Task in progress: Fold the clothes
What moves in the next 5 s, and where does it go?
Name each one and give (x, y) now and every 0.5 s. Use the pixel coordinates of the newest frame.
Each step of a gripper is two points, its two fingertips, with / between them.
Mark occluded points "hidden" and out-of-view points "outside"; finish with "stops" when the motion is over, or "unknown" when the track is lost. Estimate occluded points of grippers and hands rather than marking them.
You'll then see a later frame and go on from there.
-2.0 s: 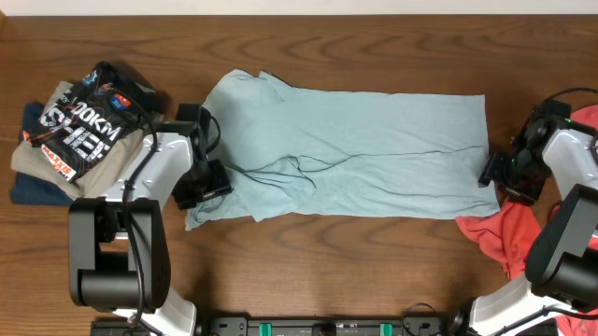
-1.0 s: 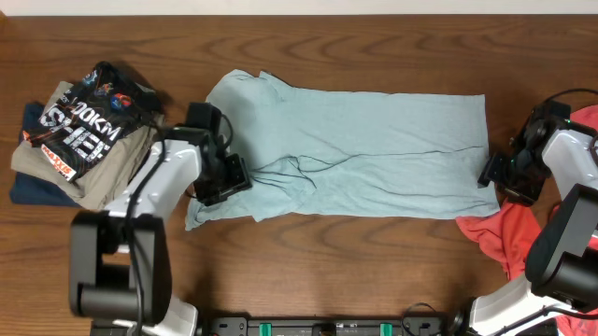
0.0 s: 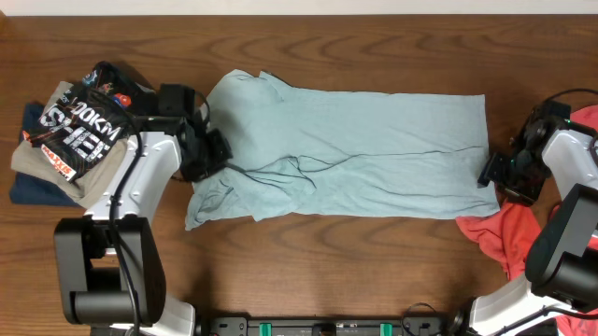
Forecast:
light blue t-shirt: (342, 152) (342, 152) (342, 152) (342, 152) (342, 152) (342, 151) (342, 151) (347, 163) (347, 170) stops
robot's left gripper: (226, 168)/(229, 166) (238, 198)/(251, 192) (242, 198)/(247, 195) (248, 191)/(248, 190) (226, 154)/(227, 153) (202, 190)/(221, 179) (196, 213)/(217, 202) (194, 227)/(216, 216) (197, 236)/(220, 224) (198, 130)/(234, 119) (218, 95)/(250, 95)
robot's right gripper: (480, 186)/(507, 199) (480, 186)/(507, 199) (480, 186)/(507, 199) (480, 186)/(507, 199) (480, 186)/(507, 199) (482, 187)/(509, 200) (478, 194)/(499, 204) (498, 214)/(503, 217) (503, 197)/(513, 204) (487, 160)/(503, 170) (468, 158)/(485, 167)

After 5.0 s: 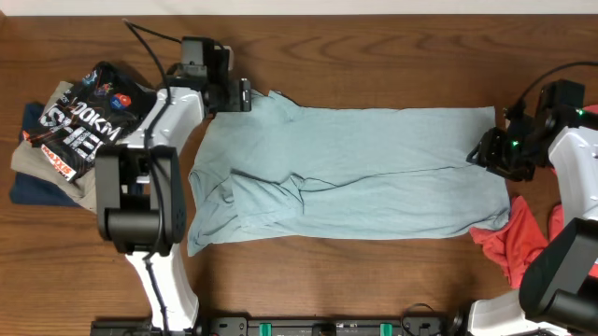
light blue t-shirt: (347, 171) (347, 171) (347, 172) (347, 173) (347, 174) (347, 179) (344, 195) (343, 200) stops
robot's left gripper: (218, 95)/(250, 95) (251, 103)/(254, 103) (241, 112)/(242, 112) (240, 128)/(241, 127) (240, 128)/(241, 128) (236, 134)/(237, 134) (227, 161)/(228, 161) (218, 202)/(229, 199) (218, 184)/(240, 178) (235, 173)/(257, 168) (250, 178)/(251, 178)
robot's right gripper: (468, 158)/(485, 167) (466, 151)/(484, 159) (478, 119)/(499, 126) (473, 108)/(498, 115) (484, 111)/(484, 111) (487, 126)/(487, 126) (513, 159)/(514, 159) (516, 176)/(523, 178) (501, 172)/(521, 179) stops

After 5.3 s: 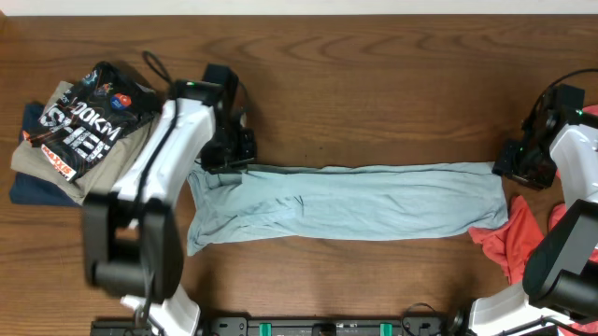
light blue t-shirt: (342, 202) (342, 203) (341, 203) (341, 203) (341, 203) (341, 202) (341, 201) (342, 201) (343, 200) (354, 196) (355, 194)
robot's left gripper: (244, 171)/(245, 171) (249, 220)/(258, 219) (201, 201)/(227, 194) (216, 216)/(241, 208) (227, 201)/(228, 201) (194, 204)/(217, 188) (211, 217)/(236, 204) (211, 217)/(236, 204) (211, 217)/(236, 204) (211, 213)/(235, 201) (206, 206)/(232, 192)
robot's right gripper: (497, 172)/(518, 181) (497, 171)/(519, 180) (494, 172)/(521, 182) (493, 172)/(522, 182) (493, 173)/(522, 182) (493, 173)/(521, 182) (492, 171)/(522, 180) (476, 193)/(505, 197) (476, 191)/(495, 194) (491, 186)/(491, 186) (470, 158)/(470, 158)

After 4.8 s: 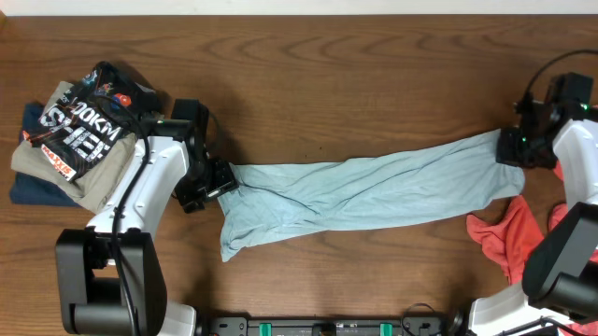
light blue t-shirt: (368, 191) (335, 197) (323, 199) (323, 199) (323, 199) (323, 199) (323, 199) (323, 199) (289, 198) (279, 198) (290, 198)
robot's left gripper: (206, 206)/(232, 192) (205, 206)/(232, 192) (205, 206)/(232, 192) (203, 209)/(234, 193) (204, 214)/(235, 199) (204, 214)/(235, 198) (201, 217)/(239, 199) (234, 216)/(261, 204) (222, 212)/(223, 211) (220, 167)/(221, 167) (309, 197)/(331, 200)
robot's right gripper: (502, 156)/(502, 156) (420, 164)/(420, 164) (359, 176)/(371, 173) (353, 184)/(378, 175) (360, 206)/(372, 203) (352, 224)/(360, 221) (376, 210)/(393, 206) (384, 195)/(406, 191) (402, 194)/(428, 191) (423, 188)/(452, 188) (419, 189)/(451, 189)

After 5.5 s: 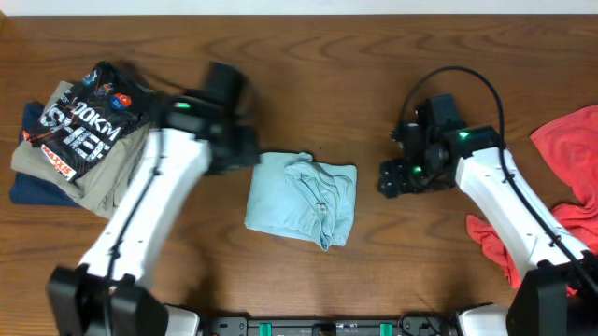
light blue t-shirt: (302, 198) (302, 198) (302, 198) (302, 198) (302, 198) (309, 197) (335, 191) (336, 191) (328, 188) (228, 142) (107, 101)
robot's left gripper: (220, 163)/(250, 156) (181, 167)/(214, 152) (182, 171)/(214, 155) (182, 172)/(214, 157) (182, 172)/(215, 157) (182, 173)/(215, 157) (223, 172)/(259, 161) (275, 163)/(312, 162) (307, 182)/(309, 182) (204, 120)/(206, 120) (58, 124)/(66, 118)
robot's right gripper: (374, 186)/(404, 180) (302, 182)/(326, 165) (361, 174)/(371, 173) (349, 167)/(370, 166) (311, 177)/(332, 176) (372, 183)/(372, 183) (395, 202)/(419, 204) (399, 203)/(424, 205) (401, 203)/(426, 205) (414, 203)/(439, 205) (414, 203)/(439, 206)

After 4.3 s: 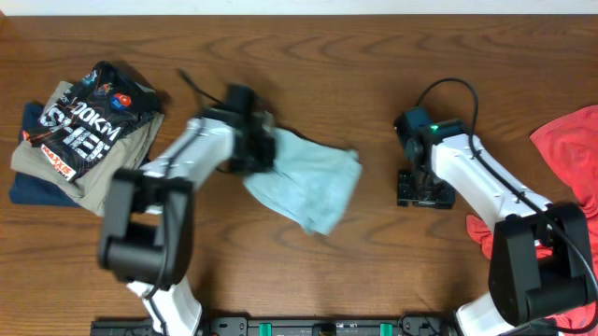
light blue t-shirt: (304, 178) (114, 88) (95, 121) stops
robot's left gripper: (265, 164)/(266, 164) (101, 94)/(103, 93) (34, 160)/(65, 123) (98, 109)/(136, 84) (202, 179)/(247, 172) (185, 196)/(233, 189) (148, 216)/(202, 209) (143, 223)/(198, 216) stops
robot's right gripper: (409, 204)/(434, 206) (414, 203)/(439, 206) (414, 203)/(440, 206) (379, 186)/(421, 190) (397, 168)/(439, 178) (428, 160)/(475, 170) (451, 185)/(504, 193) (448, 210)/(500, 219) (448, 215)/(500, 224) (455, 195)/(510, 199) (444, 184)/(497, 185)

